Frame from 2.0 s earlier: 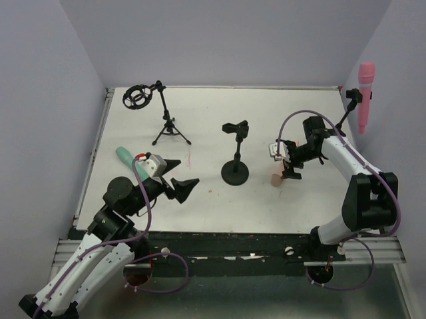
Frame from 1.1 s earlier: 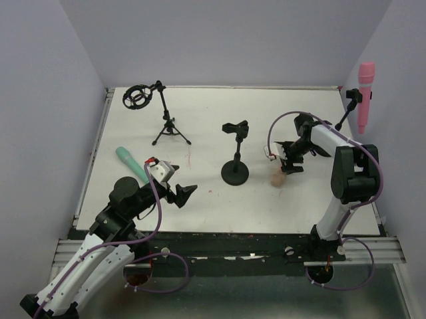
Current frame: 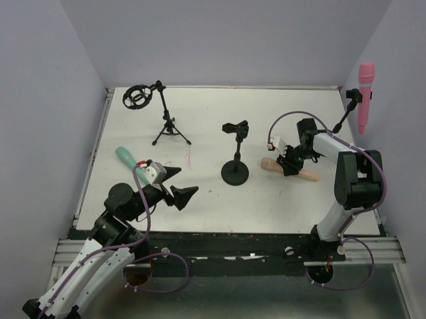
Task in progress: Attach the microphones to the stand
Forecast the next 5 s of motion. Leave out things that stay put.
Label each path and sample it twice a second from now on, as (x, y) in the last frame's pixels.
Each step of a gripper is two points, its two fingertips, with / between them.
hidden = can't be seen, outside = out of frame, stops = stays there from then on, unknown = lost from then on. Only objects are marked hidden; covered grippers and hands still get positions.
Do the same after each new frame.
peach microphone: (289, 169) (288, 172) (287, 174) (285, 163) (283, 141) (280, 127) (275, 125) (274, 128) (275, 130) (271, 130) (231, 146)
robot's left gripper: (182, 169)/(198, 187) (198, 178)/(208, 189) (201, 178)/(210, 188) (206, 181)/(214, 191) (211, 168)/(218, 181) (234, 141)/(242, 155) (257, 125)/(269, 137) (269, 120)/(280, 129) (274, 121)/(279, 125) (272, 120)/(277, 125) (216, 134)/(221, 143)
robot's right gripper: (285, 175)/(286, 168) (282, 178)/(285, 172) (285, 180)/(290, 171) (287, 182)/(290, 176) (282, 149)/(287, 143) (276, 129)/(280, 122) (273, 137)/(274, 130) (273, 141)/(273, 134) (272, 141)/(272, 134) (273, 148)/(273, 129) (275, 151)/(279, 126)

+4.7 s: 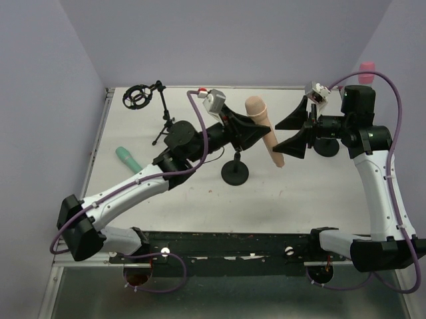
peach microphone: (264, 130) (209, 157) (192, 167) (191, 170) (194, 161) (206, 135) (220, 123) (228, 123) stops
robot's left gripper: (265, 121)/(269, 126) (202, 145)/(207, 154) (197, 167)/(203, 175) (193, 166)/(198, 173) (194, 163)/(200, 170) (204, 128)/(211, 134) (219, 117)/(225, 124) (229, 117)/(235, 123) (230, 117)/(236, 123) (225, 111)/(241, 128) (196, 121)/(216, 140)
robot's right gripper: (273, 147)/(275, 127) (273, 154)/(274, 128) (249, 145)/(247, 122) (241, 147)/(239, 126) (240, 139)/(239, 131) (240, 140)/(240, 132) (241, 141)/(240, 133) (242, 141)/(241, 132) (242, 147)/(240, 132) (243, 154)/(241, 132) (261, 144)/(263, 123)

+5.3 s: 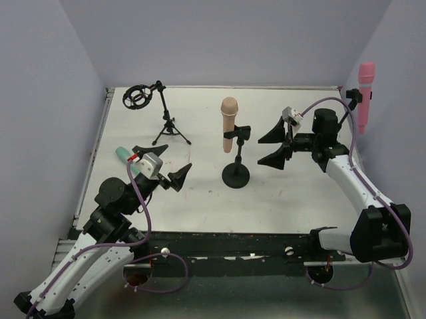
peach microphone: (229, 124) (229, 124) (229, 124) (229, 124) (244, 118) (273, 108) (301, 97) (321, 102) (321, 100) (326, 99) (329, 100)
black round-base clip stand: (237, 159) (237, 159) (237, 159) (237, 159) (250, 156) (275, 150) (300, 144) (315, 149) (317, 148) (320, 145) (322, 145)
robot's left gripper: (169, 145)/(191, 162) (164, 150)/(186, 165) (163, 150)/(186, 164) (163, 149)/(186, 164) (163, 149)/(186, 164) (156, 154)/(179, 168) stops
robot's right gripper: (258, 161)/(258, 142) (247, 160)/(247, 140) (241, 149)/(241, 134) (237, 148)/(238, 137) (235, 141)/(235, 137) (257, 121)/(259, 117) (300, 121)/(304, 118) (318, 128)/(323, 126) (320, 127)/(324, 124) (324, 126)/(328, 123) (326, 125)/(330, 122)

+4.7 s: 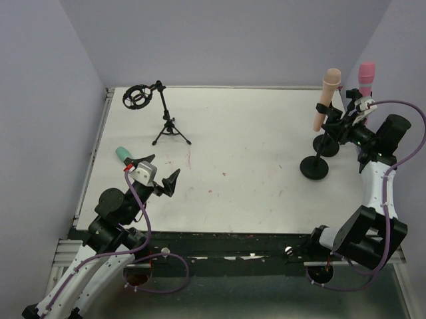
peach microphone: (327, 98) (330, 102) (338, 105) (342, 108) stops
robot's left gripper: (156, 155)/(179, 169) (156, 155)/(179, 169) (156, 155)/(179, 169) (156, 156)/(179, 169) (156, 156)/(179, 169) (159, 156)/(181, 169) (164, 146)/(186, 158) (170, 124)/(191, 126) (165, 112)/(187, 109) (160, 104)/(182, 103) (158, 100)/(179, 99)
robot's right gripper: (324, 124)/(329, 122) (325, 126)/(329, 123) (320, 131)/(335, 122) (328, 130)/(350, 121) (344, 111)/(372, 99) (324, 109)/(344, 89) (255, 154)/(259, 132) (249, 184)/(253, 166) stops

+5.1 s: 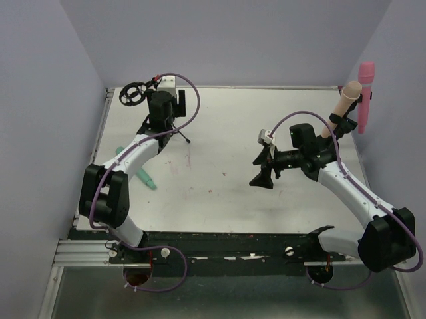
black tripod stand with ring mount: (156, 110) (161, 110) (165, 110) (170, 110) (206, 133) (226, 151) (231, 156) (228, 157) stops
robot's left gripper: (159, 100)/(179, 101) (161, 103)/(181, 106) (161, 99)/(176, 101) (181, 105)/(183, 106) (224, 128)/(226, 129) (244, 146)/(246, 147) (239, 145)/(253, 156) (229, 152)/(246, 167) (220, 164)/(235, 182) (189, 157)/(209, 168) (143, 157)/(160, 146)

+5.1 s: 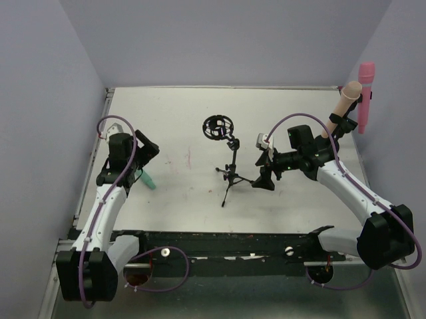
mint green microphone: (135, 167) (135, 167) (135, 167) (135, 167) (135, 167) (147, 166) (145, 165) (143, 168) stops
robot's left gripper: (140, 159)/(156, 145) (125, 164)/(138, 149) (124, 166)/(136, 153) (124, 166)/(134, 157) (127, 165)/(134, 158) (147, 171)/(153, 167) (137, 163)/(148, 154) (135, 168)/(144, 161) (137, 179)/(146, 173) (137, 181)/(143, 176) (144, 168)/(150, 163)
robot's right gripper: (252, 185)/(255, 165) (252, 185)/(255, 165) (252, 185)/(256, 165) (252, 185)/(256, 165) (253, 184)/(256, 164) (253, 184)/(257, 163) (253, 184)/(257, 163) (254, 184)/(258, 162) (254, 185)/(258, 163) (255, 185)/(258, 163) (262, 188)/(264, 164)

